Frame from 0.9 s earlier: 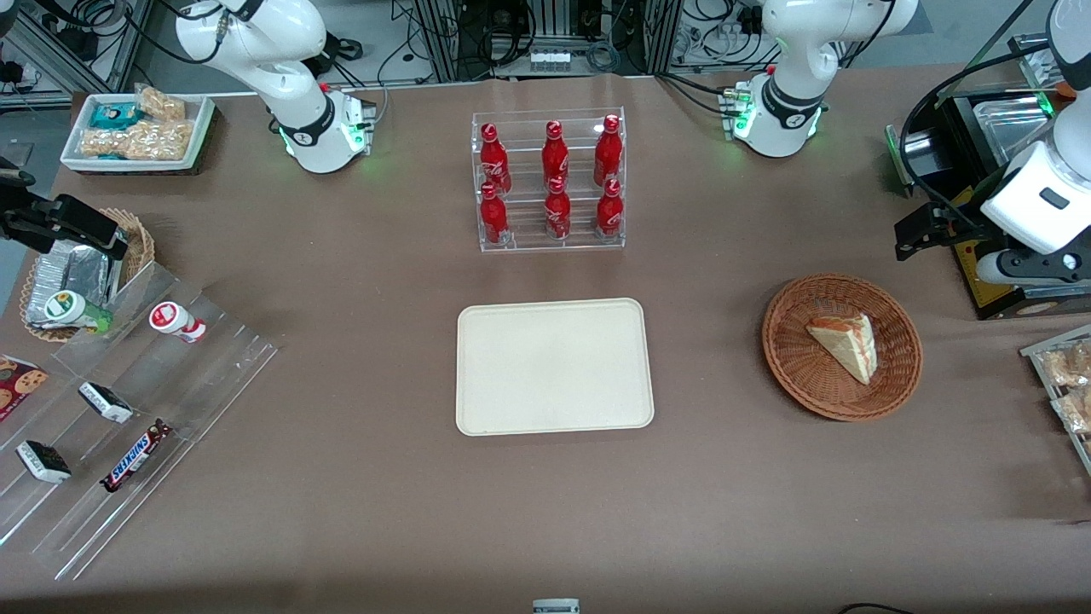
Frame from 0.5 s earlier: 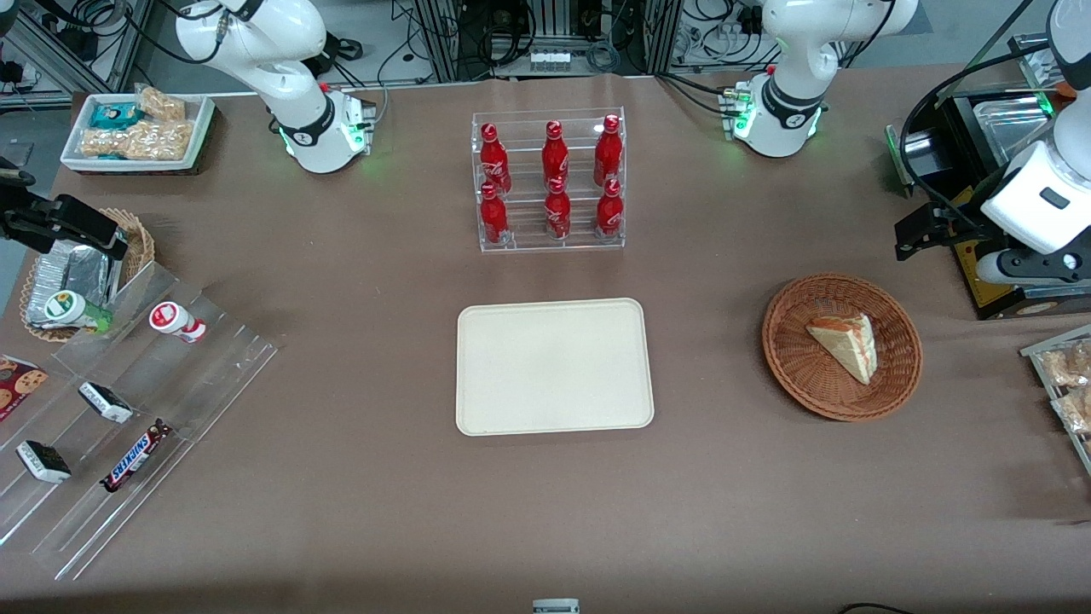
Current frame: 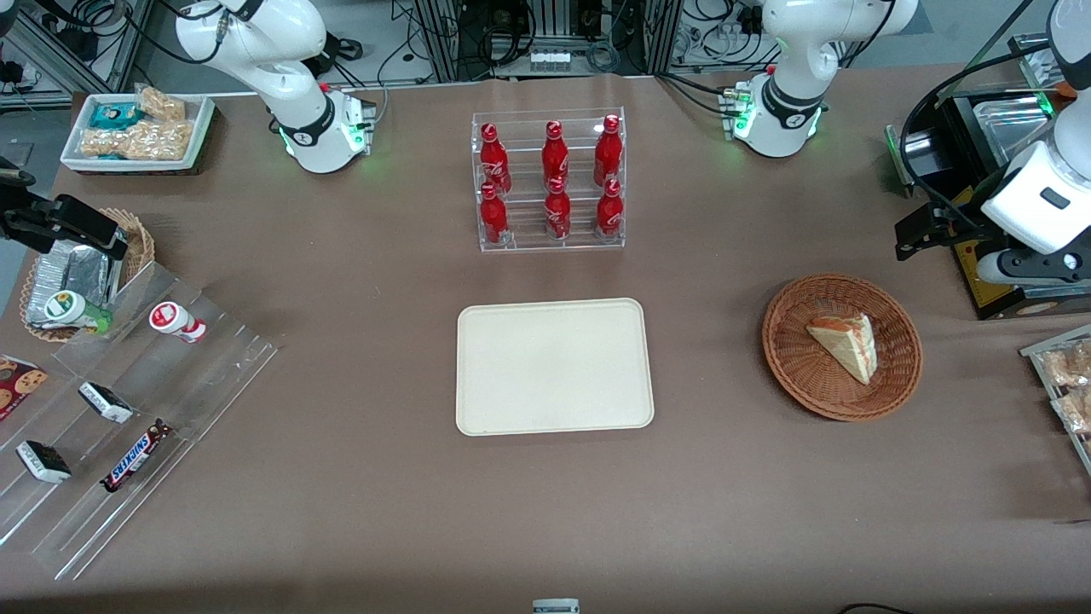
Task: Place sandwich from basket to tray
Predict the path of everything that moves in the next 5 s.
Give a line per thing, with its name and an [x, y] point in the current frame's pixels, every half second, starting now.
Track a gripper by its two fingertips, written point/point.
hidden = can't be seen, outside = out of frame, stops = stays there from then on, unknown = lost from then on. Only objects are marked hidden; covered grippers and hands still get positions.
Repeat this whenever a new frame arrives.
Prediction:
triangular sandwich: [847, 345] [847, 345] [847, 345] [847, 345] [847, 345] [848, 345] [850, 353] [784, 350] [703, 354] [622, 357] [566, 360]
gripper: [901, 254]/[973, 255] [905, 269]/[974, 268] [865, 305]/[922, 300] [851, 318]/[897, 302] [848, 337]/[876, 304] [843, 344]/[859, 317] [861, 346]/[868, 335] [778, 342]/[786, 335] [652, 349]/[659, 345] [575, 347]/[582, 344] [561, 340]/[568, 338]

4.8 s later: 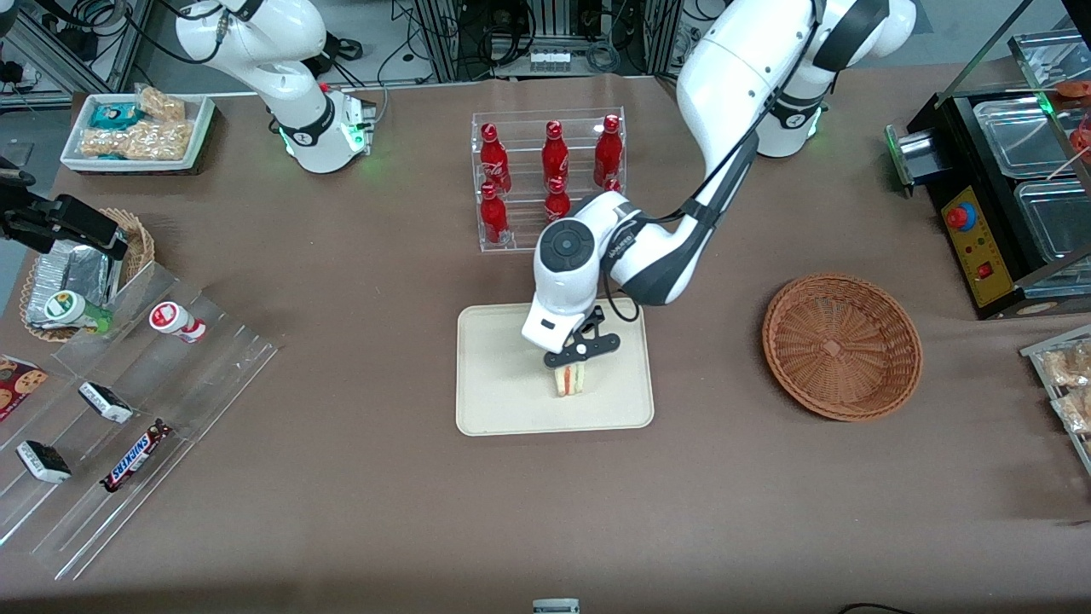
gripper: [563, 341]/[570, 339] [553, 343]/[566, 340] [530, 349]/[574, 338] [573, 351]/[623, 335] [665, 361]/[717, 345] [779, 334]/[836, 323] [839, 300]/[900, 296] [880, 282]/[945, 279] [901, 270]/[968, 266] stops

